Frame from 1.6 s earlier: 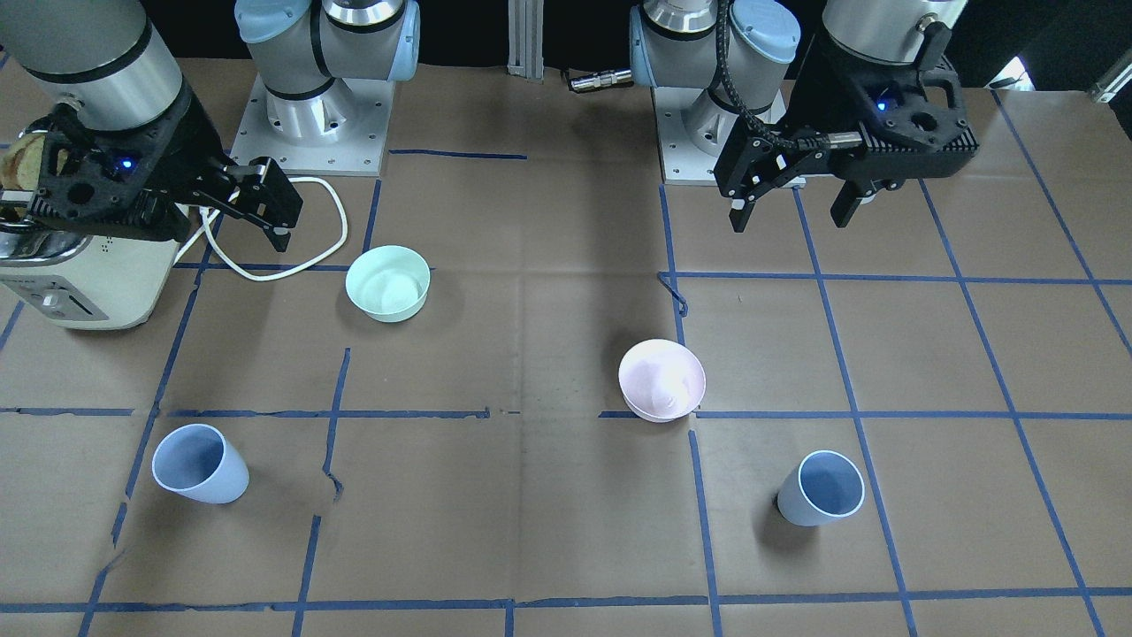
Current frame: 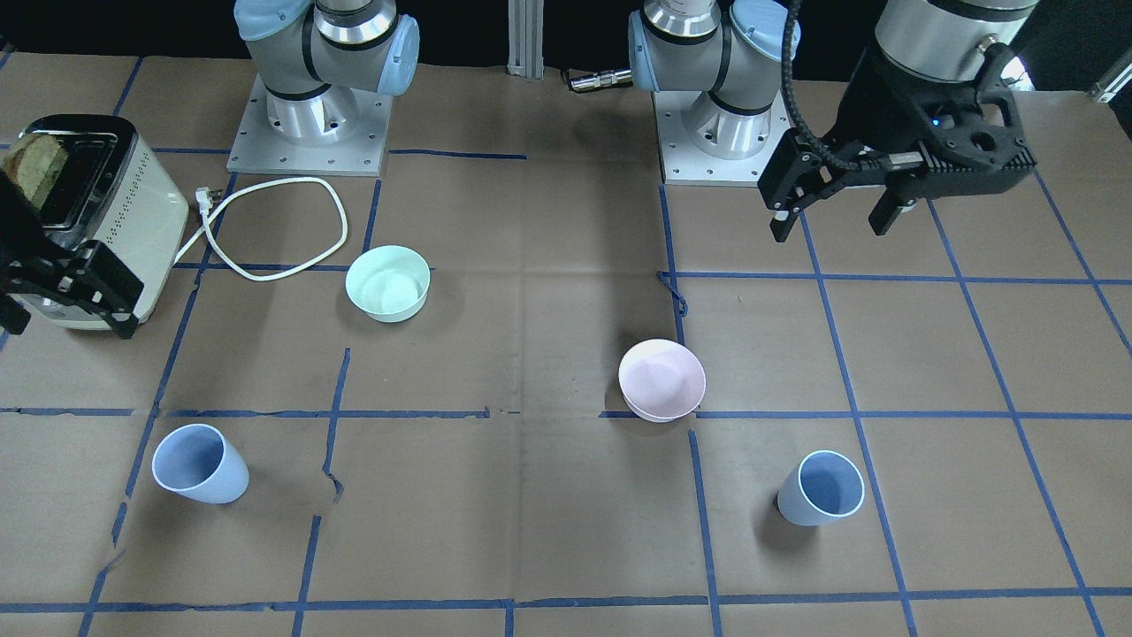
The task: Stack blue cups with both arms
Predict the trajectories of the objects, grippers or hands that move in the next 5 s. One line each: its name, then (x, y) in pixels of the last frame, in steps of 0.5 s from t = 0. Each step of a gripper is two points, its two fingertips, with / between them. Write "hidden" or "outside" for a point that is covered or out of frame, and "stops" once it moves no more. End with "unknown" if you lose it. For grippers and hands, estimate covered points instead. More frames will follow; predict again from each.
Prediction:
light blue cup: (200, 464) (200, 464) (200, 464) (200, 464) (201, 462) (204, 460) (180, 435) (123, 381) (107, 356) (108, 344) (108, 355)
light blue cup: (821, 488) (821, 488) (821, 488) (821, 488) (819, 490) (816, 492) (758, 494) (630, 494) (563, 492) (523, 490) (512, 485)
robot's left gripper: (870, 232)/(779, 237) (896, 320)/(810, 325) (877, 428)/(798, 433) (843, 485)/(770, 486) (812, 503)/(762, 503) (792, 504)/(784, 505) (743, 504)/(740, 504) (595, 490)/(591, 489) (521, 492)/(518, 491) (497, 482)/(489, 480) (516, 471)/(468, 456)
robot's right gripper: (132, 329)/(31, 323) (115, 398)/(19, 398) (168, 434)/(85, 436) (190, 443)/(111, 446) (198, 449)/(126, 452) (188, 452)/(145, 453) (158, 454)/(154, 454) (82, 394)/(77, 394) (56, 335)/(51, 335) (60, 334)/(55, 333) (62, 344)/(57, 343)

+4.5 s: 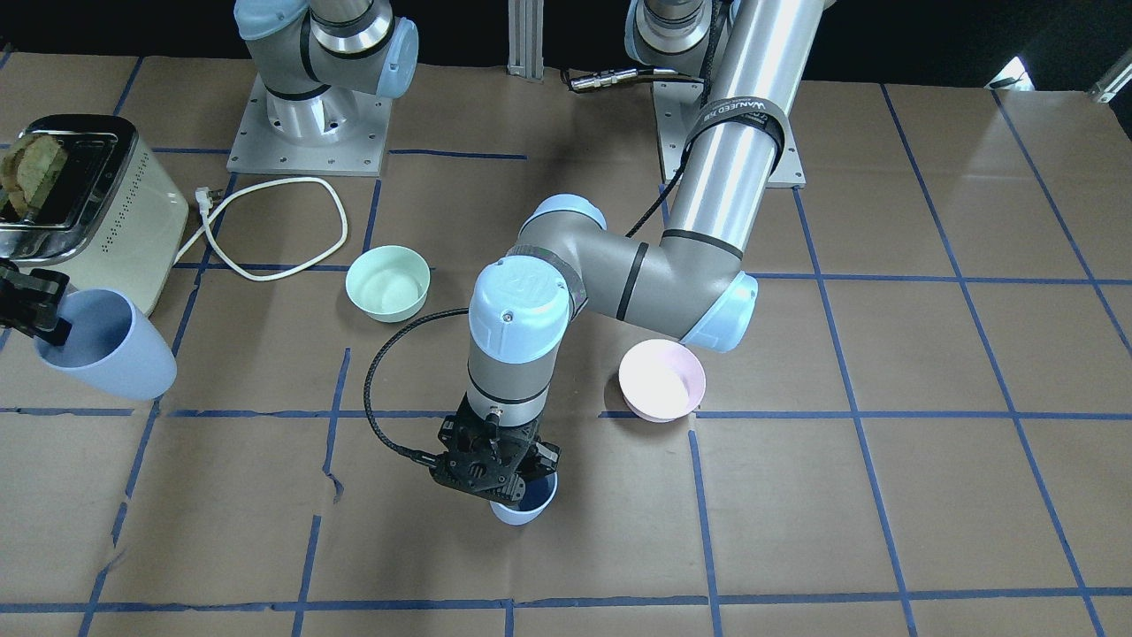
light blue cup: (108, 343) (108, 355) (225, 398) (347, 442) (431, 462) (481, 460) (511, 460) (515, 463) (518, 467) stops
robot's left gripper: (497, 482)/(489, 479) (518, 469)/(467, 453) (573, 380)/(491, 358) (715, 269)/(624, 256) (797, 242)/(707, 238) (806, 237)/(717, 234) (807, 236)/(717, 232) (810, 228)/(720, 225) stops
robot's right gripper: (60, 334)/(55, 333) (63, 345)/(59, 345) (154, 396)/(149, 396) (297, 439)/(293, 438) (442, 455)/(438, 454) (474, 446)/(470, 446) (477, 439)/(474, 438) (484, 438)/(480, 437) (486, 448)/(482, 447) (499, 458)/(469, 451) (488, 439)/(409, 419)

